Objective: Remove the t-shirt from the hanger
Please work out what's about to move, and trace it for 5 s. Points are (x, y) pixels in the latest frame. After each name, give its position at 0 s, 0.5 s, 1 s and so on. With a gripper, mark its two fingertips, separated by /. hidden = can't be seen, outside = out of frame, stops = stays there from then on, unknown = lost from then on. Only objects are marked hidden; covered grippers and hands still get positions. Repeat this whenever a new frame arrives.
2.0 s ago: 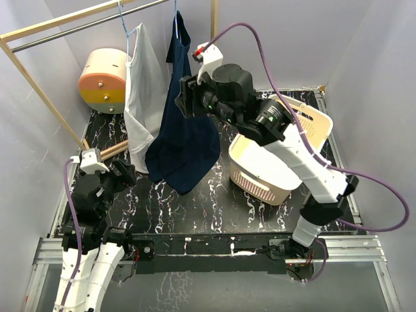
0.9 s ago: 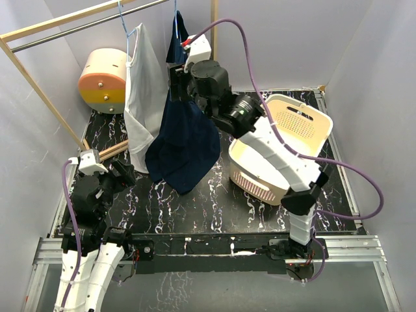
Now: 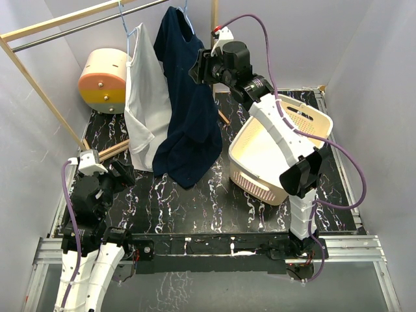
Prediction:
navy t-shirt: (188, 109) (188, 109) (188, 108) (191, 105) (201, 103) (196, 105) (195, 102) (192, 95) (193, 91) (210, 102) (212, 154)
blue wire hanger: (188, 37) (188, 37) (185, 38) (185, 35) (192, 36) (185, 39) (185, 39) (182, 36) (187, 31) (206, 49) (200, 113)
robot's left gripper: (112, 171)/(131, 165) (112, 171)/(131, 165) (112, 171)/(131, 165) (112, 171)/(131, 165) (112, 171)/(131, 165) (112, 171)/(131, 165) (112, 171)/(131, 165) (112, 171)/(131, 165) (112, 171)/(131, 165) (113, 170)/(134, 165) (120, 106)/(140, 119)
robot's right gripper: (190, 71)/(201, 70) (195, 58)/(203, 57) (197, 56)/(199, 56) (202, 46)/(204, 45) (207, 32)/(209, 31) (194, 51)/(208, 48) (198, 58)/(200, 57) (196, 51)/(198, 51) (200, 42)/(202, 41) (230, 66)/(232, 65) (246, 144)/(246, 142)

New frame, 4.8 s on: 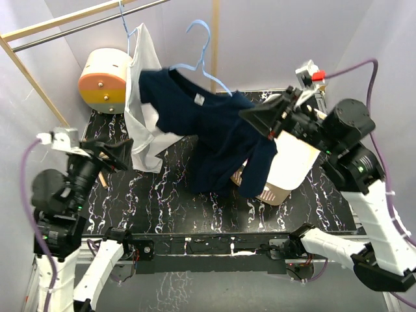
navy t-shirt: (214, 130) (209, 188) (207, 188) (200, 185) (200, 185) (200, 189) (206, 190) (207, 189) (202, 191) (198, 200) (196, 207)
blue wire hanger: (201, 86) (198, 152) (190, 147) (186, 141) (184, 142) (181, 147) (184, 152) (187, 151) (190, 147) (194, 147) (196, 156)
robot's left gripper: (109, 136)/(132, 139) (162, 96)/(168, 113) (172, 111)/(169, 131) (178, 115)/(174, 132) (189, 120)/(189, 121) (180, 128)/(180, 130) (174, 137)/(175, 138) (172, 140)/(172, 141) (173, 133)/(173, 134) (171, 131)/(171, 132) (185, 145)/(185, 146)
robot's right gripper: (239, 111)/(241, 109) (250, 165)/(250, 162) (233, 158)/(234, 156) (231, 152)/(232, 150) (228, 150)/(228, 148) (251, 182)/(253, 177) (279, 162)/(281, 161) (285, 164)/(286, 164) (268, 177)/(269, 177) (263, 188)/(271, 184) (263, 178)/(265, 162)

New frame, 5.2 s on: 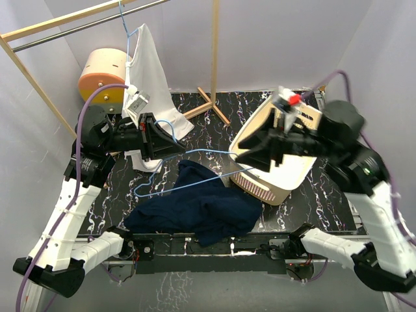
blue wire hanger: (196, 162) (196, 162) (196, 160) (215, 136) (207, 80) (197, 65) (187, 51) (178, 39) stops
robot's left gripper: (185, 148)/(185, 149) (185, 148)/(185, 149) (186, 145)/(186, 146) (164, 127)/(176, 138) (84, 166)/(100, 167) (87, 181)/(103, 174) (94, 180)/(111, 173) (96, 180)/(114, 173) (99, 178)/(117, 172) stops
robot's right gripper: (234, 158)/(237, 145) (223, 155)/(224, 144) (219, 151)/(219, 149) (232, 138)/(233, 136) (221, 88)/(223, 87) (203, 58)/(205, 57) (189, 36)/(191, 36) (184, 57)/(199, 53) (178, 154)/(188, 140) (188, 219)/(197, 199) (177, 226)/(185, 204)

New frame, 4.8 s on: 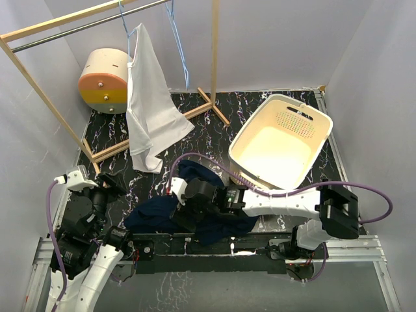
navy t-shirt: (194, 208) (194, 207) (197, 199) (208, 131) (253, 88) (300, 84) (290, 121) (270, 153) (271, 157) stops
blue wire hanger: (177, 40) (176, 41) (176, 41) (183, 40) (196, 36) (181, 35) (181, 36) (183, 36) (183, 37) (179, 40) (174, 40)
robot's right gripper: (179, 224)/(188, 202) (176, 231)/(184, 209) (182, 205)/(184, 202) (218, 99)/(221, 98) (268, 44)/(272, 45) (332, 45)/(337, 47) (283, 99)/(287, 100) (281, 140)/(284, 141) (267, 148)/(280, 151) (215, 108)/(229, 102) (136, 113)/(155, 103)

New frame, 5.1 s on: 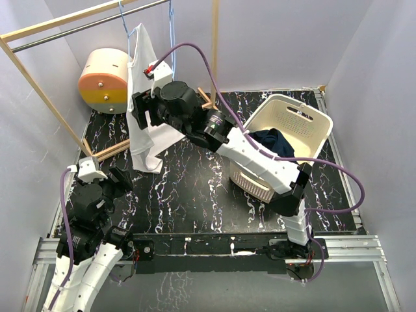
white t-shirt: (152, 108) (152, 108) (153, 107) (156, 105) (155, 98) (157, 101) (189, 146) (204, 189) (197, 200) (197, 202) (190, 202)
blue wire hanger: (173, 40) (181, 40) (178, 40) (179, 40) (175, 39) (181, 37) (182, 38) (176, 40) (181, 38) (178, 39) (181, 38)
blue wire hanger: (132, 55) (132, 55) (135, 54) (141, 51) (142, 47) (146, 57) (170, 112) (185, 163) (182, 173) (174, 178) (172, 179)
robot's left gripper: (109, 176)/(128, 170) (109, 176)/(128, 170) (109, 176)/(128, 170) (109, 176)/(128, 170) (109, 176)/(128, 170) (109, 176)/(128, 170) (118, 169)/(141, 168) (160, 138)/(170, 162) (184, 141)/(182, 158) (183, 154)/(182, 155) (179, 152)/(179, 154)
robot's right gripper: (133, 111)/(153, 102) (123, 94)/(143, 86) (130, 97)/(145, 92) (153, 80)/(159, 79) (155, 79)/(157, 78) (159, 70)/(161, 69) (197, 128)/(199, 127) (231, 185)/(231, 183) (228, 190)/(228, 188) (222, 190)/(222, 189) (238, 202)/(242, 191)

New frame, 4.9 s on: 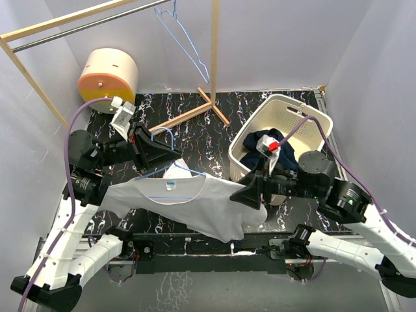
white t-shirt: (190, 203) (191, 201) (196, 197) (189, 198) (171, 204) (168, 205) (183, 194) (190, 196) (190, 197) (188, 188) (190, 188)
blue wire hanger: (172, 179) (173, 179) (177, 174) (181, 176) (182, 179) (184, 176) (208, 158) (201, 164) (210, 161) (203, 155) (214, 159)
robot's left gripper: (181, 152)/(181, 154) (178, 152)/(178, 154) (174, 152)/(174, 154) (169, 153)/(169, 155) (176, 151)/(176, 153) (182, 151)/(182, 152) (175, 132)/(183, 139) (113, 155)/(131, 151) (109, 170)/(126, 164) (110, 174)/(126, 168) (109, 175)/(124, 170)
robot's right gripper: (229, 196)/(233, 186) (244, 204)/(244, 202) (286, 173)/(288, 173) (270, 183)/(272, 183) (251, 191)/(256, 183) (213, 184)/(218, 172) (227, 173)/(228, 171) (216, 172)/(217, 170) (230, 173)/(232, 172) (233, 162)/(234, 161) (228, 185)/(230, 184)

